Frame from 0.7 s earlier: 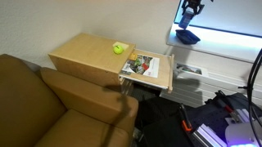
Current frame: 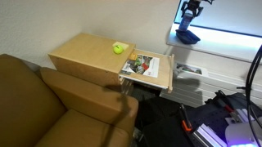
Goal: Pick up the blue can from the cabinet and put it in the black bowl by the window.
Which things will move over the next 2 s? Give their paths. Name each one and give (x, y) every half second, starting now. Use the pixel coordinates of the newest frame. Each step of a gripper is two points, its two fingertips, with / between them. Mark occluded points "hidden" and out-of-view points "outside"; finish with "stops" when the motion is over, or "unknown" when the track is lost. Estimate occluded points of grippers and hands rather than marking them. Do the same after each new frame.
blue can: (185, 22) (190, 27) (191, 29) (192, 31) (192, 32)
gripper: (191, 21)/(183, 18) (195, 25)/(187, 22) (195, 29)/(187, 26) (196, 33)/(189, 30) (198, 31)/(189, 27)

